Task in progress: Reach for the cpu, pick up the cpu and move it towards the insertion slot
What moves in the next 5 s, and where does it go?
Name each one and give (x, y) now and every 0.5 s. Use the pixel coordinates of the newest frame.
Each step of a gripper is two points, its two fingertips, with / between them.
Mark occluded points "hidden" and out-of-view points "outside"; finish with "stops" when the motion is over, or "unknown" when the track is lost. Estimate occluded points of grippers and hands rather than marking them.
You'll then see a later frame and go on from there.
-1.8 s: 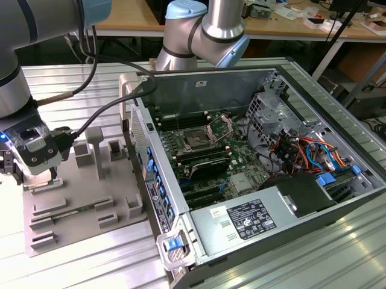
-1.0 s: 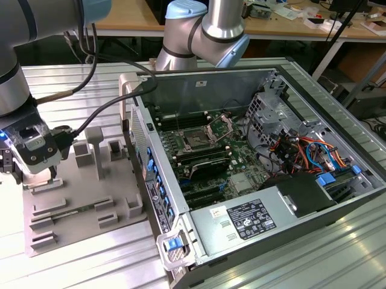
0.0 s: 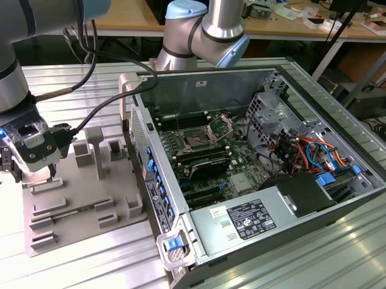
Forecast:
silver square CPU: (36, 175) (36, 174) (35, 174) (35, 173) (35, 173) (34, 172) (34, 171) (34, 171) stops
gripper: (51, 169)/(22, 176) (51, 168)/(21, 175) (50, 168)/(21, 174) (50, 167)/(20, 173) (50, 167)/(20, 173) (50, 166)/(20, 172) (50, 165)/(20, 172) (49, 165)/(19, 171) stops

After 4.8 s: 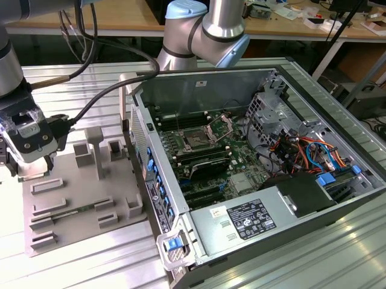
silver square CPU: (33, 169) (32, 168) (32, 167) (31, 166) (31, 166) (31, 165) (30, 164) (29, 163) stops
gripper: (49, 163)/(18, 169) (48, 162)/(18, 168) (48, 161)/(17, 168) (48, 161)/(17, 167) (47, 160)/(16, 166) (47, 159)/(16, 165) (47, 158)/(15, 164) (46, 157)/(14, 163) stops

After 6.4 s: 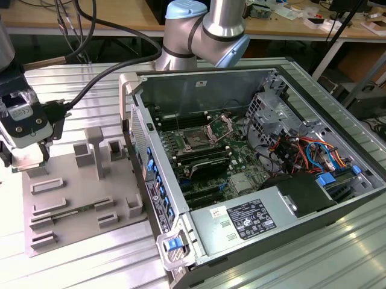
silver square CPU: (27, 158) (27, 158) (27, 157) (26, 155) (25, 154) (24, 152) (24, 151) (23, 149) (22, 148) (21, 147) (21, 145)
gripper: (44, 153)/(12, 159) (44, 152)/(12, 159) (44, 151)/(11, 158) (43, 150)/(10, 156) (43, 149)/(10, 155) (42, 147)/(9, 153) (42, 146)/(8, 152) (41, 145)/(7, 151) (41, 144)/(7, 150) (40, 142)/(6, 148) (39, 141)/(5, 147)

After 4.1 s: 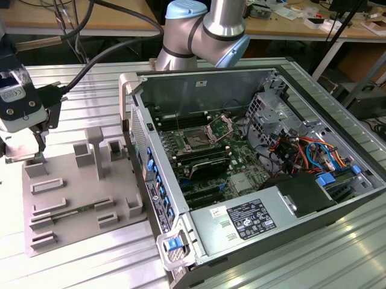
silver square CPU: (22, 148) (21, 147) (20, 145) (20, 144) (18, 141) (17, 139) (16, 138) (15, 136) (15, 134) (14, 133) (13, 131)
gripper: (40, 143)/(6, 149) (40, 142)/(6, 148) (39, 141)/(5, 147) (39, 139)/(4, 145) (38, 137)/(3, 143) (37, 135)/(2, 141) (36, 134)/(0, 139) (36, 132)/outside (35, 130)/outside (34, 129)/outside (34, 127)/outside

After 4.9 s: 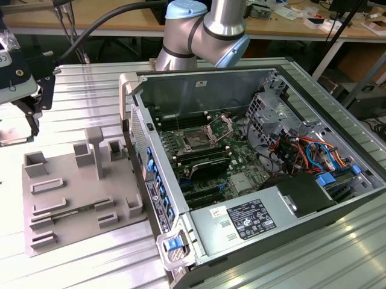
silver square CPU: (13, 131) (12, 129) (12, 127) (11, 126) (10, 124) (11, 123) (12, 123) (14, 123) (18, 122) (22, 122) (26, 122)
gripper: (34, 127)/outside (33, 126)/outside (32, 124)/outside (32, 122)/outside (31, 120)/outside (30, 119)/outside (30, 119)/outside (34, 119)/outside (38, 118)/outside (43, 118)/(5, 123) (47, 117)/(9, 122)

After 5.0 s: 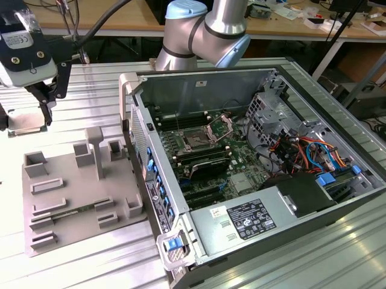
silver square CPU: (26, 122) (32, 121) (37, 120) (43, 119) (51, 118) (56, 118) (62, 117) (68, 116) (73, 116) (78, 115) (84, 114)
gripper: (47, 117)/(9, 122) (51, 117)/(15, 122) (56, 116)/(20, 121) (61, 116)/(26, 121) (68, 115)/(33, 120) (74, 114)/(39, 119) (79, 114)/(45, 119) (84, 113)/(51, 118) (90, 113)/(57, 117) (95, 112)/(63, 117) (101, 111)/(69, 116)

